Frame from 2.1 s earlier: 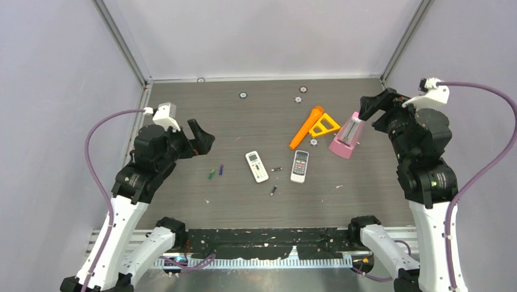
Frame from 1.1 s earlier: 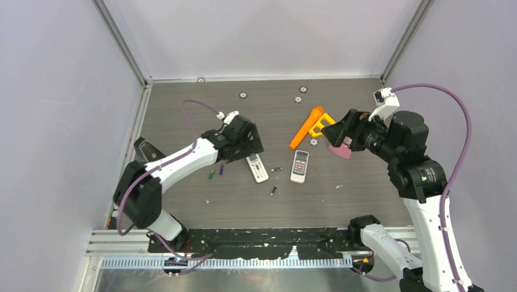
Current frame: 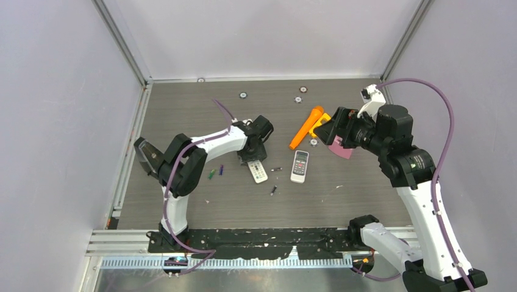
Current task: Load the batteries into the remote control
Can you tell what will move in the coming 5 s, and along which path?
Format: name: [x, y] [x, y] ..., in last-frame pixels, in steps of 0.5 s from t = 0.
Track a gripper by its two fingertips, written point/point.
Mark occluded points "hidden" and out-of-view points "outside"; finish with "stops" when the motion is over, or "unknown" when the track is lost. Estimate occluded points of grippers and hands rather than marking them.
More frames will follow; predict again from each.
white remote control: [257, 166] [253, 146] [251, 130] [254, 131] [252, 134] [249, 130] [247, 134] [248, 134] [245, 142] [244, 149] [243, 151]
beige battery cover: hidden hidden hidden hidden hidden [253, 142] [252, 141] [254, 141] [252, 150] [251, 154] [250, 156]
robot's left gripper: [248, 163]/[260, 159] [247, 158]/[258, 155] [247, 114]/[257, 118] [254, 115]/[259, 126] [255, 119]/[256, 133] [250, 113]/[254, 131] [235, 116]/[251, 124] [234, 135]/[249, 136] [235, 142]/[247, 141] [238, 143]/[245, 142] [241, 143]/[244, 142]
robot's right gripper: [315, 130]/[336, 131] [303, 138]/[323, 136] [282, 136]/[297, 130] [260, 142]/[263, 126] [247, 154]/[247, 136] [243, 153]/[246, 140] [247, 153]/[256, 139] [252, 149]/[261, 134] [251, 157]/[258, 140] stops

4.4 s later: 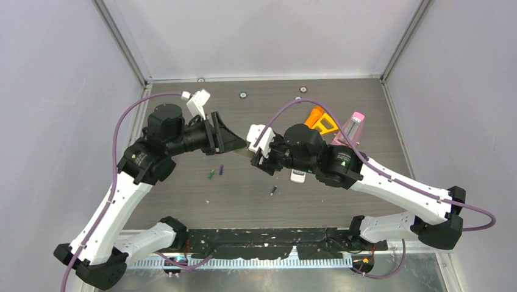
white remote control: [244, 148] [243, 150] [242, 157] [242, 166] [243, 177] [244, 182] stops
beige battery cover: [251, 154] [251, 155] [250, 160] [251, 169] [252, 179] [253, 184] stops
robot's left gripper: [238, 143]/[245, 142] [241, 143]/[244, 142] [232, 153]/[235, 152] [237, 162]/[240, 161] [240, 174]/[242, 172] stops
robot's right gripper: [252, 160]/[258, 143] [252, 161]/[258, 144] [257, 167]/[272, 146] [262, 162]/[273, 161] [253, 175]/[261, 176] [253, 180]/[261, 181] [252, 183]/[260, 185] [252, 180]/[262, 184] [250, 175]/[260, 179] stops

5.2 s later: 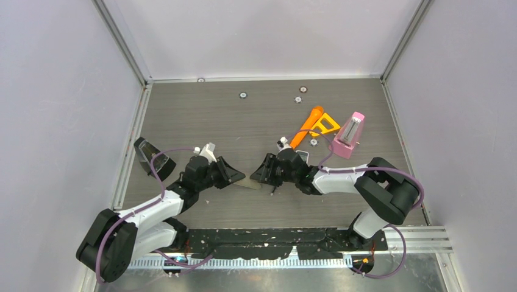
white remote control: [244, 181] [244, 181] [243, 178] [241, 177] [239, 176] [236, 175] [232, 176] [237, 179] [245, 182] [244, 180] [240, 171]
robot's left gripper: [240, 176]/[243, 175] [240, 176]/[243, 174] [239, 174]/[242, 173] [238, 173]/[240, 171] [237, 172]/[239, 170] [232, 171]/[235, 169] [229, 170]/[233, 169] [242, 172]/[245, 174] [245, 182]/[245, 185] [245, 183]/[246, 188] [247, 165]/[250, 172]
robot's right gripper: [251, 177]/[259, 180] [250, 176]/[259, 179] [249, 174]/[257, 177] [249, 172]/[254, 175] [249, 171]/[253, 175] [243, 165]/[247, 167] [258, 164]/[270, 164] [258, 187]/[268, 170] [254, 203]/[256, 185] [249, 203]/[249, 197] [238, 185]/[239, 182]

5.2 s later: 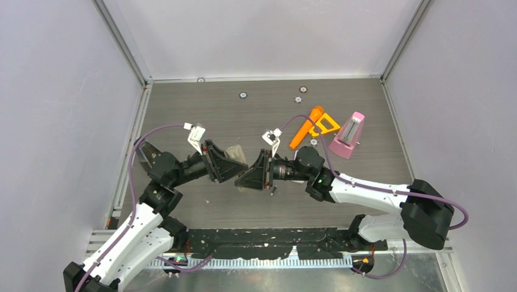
white remote control: [239, 168] [239, 168] [232, 166] [220, 167] [207, 170] [204, 169] [203, 168] [205, 169] [216, 167] [229, 164] [228, 163]
black battery: [273, 190] [273, 190] [273, 190] hidden hidden hidden hidden hidden hidden [245, 167] [235, 168]
robot's left gripper: [246, 161]/[248, 165] [242, 155]/[244, 157] [237, 153]/[239, 154] [211, 154]/[215, 154] [205, 155]/[209, 154] [199, 154]/[204, 152] [200, 155]/[204, 153] [201, 156]/[205, 154] [215, 156]/[218, 155] [231, 151]/[233, 152] [228, 149]/[230, 148]
robot's right gripper: [236, 182]/[236, 179] [235, 182]/[235, 180] [235, 184]/[238, 179] [260, 173]/[271, 171] [269, 189]/[275, 178] [274, 198]/[273, 183] [274, 196]/[272, 185] [271, 189]/[271, 188] [263, 167]/[263, 166] [245, 163]/[246, 162] [235, 166]/[236, 165]

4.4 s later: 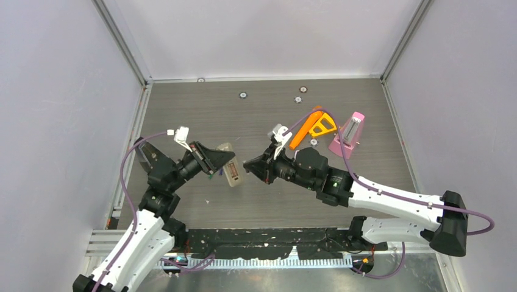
black battery: [246, 167] [236, 168] [232, 169] [231, 170] [230, 170] [230, 169] [231, 169] [232, 172] [234, 173] stops
robot's right gripper: [246, 163]/[247, 162] [235, 166]/[236, 165] [232, 161]/[233, 160] [230, 163]/[231, 162] [230, 164]/[232, 163] [228, 167]/[235, 162] [230, 161]/[247, 150] [230, 159]/[244, 158] [229, 165]/[240, 166] [230, 164]/[238, 168] [231, 164]/[236, 169]

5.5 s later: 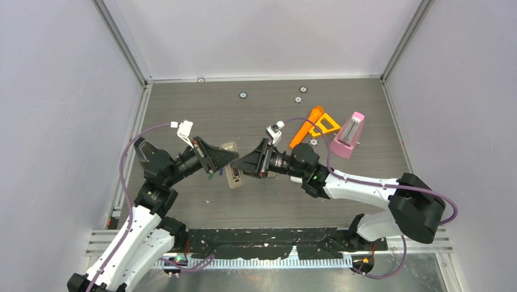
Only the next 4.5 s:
white remote control: [233, 165] [233, 165] [233, 165] [233, 165] [234, 165] [235, 166] [235, 166] [236, 167] [239, 171] [240, 173]
robot's right gripper: [232, 165]/[234, 168] [232, 166]/[234, 169] [233, 167]/[235, 168] [235, 165]/[240, 166] [234, 172]/[240, 170] [235, 172]/[238, 170] [235, 173]/[240, 167] [225, 180]/[227, 178] [227, 185]/[228, 183] [230, 189]/[233, 185]

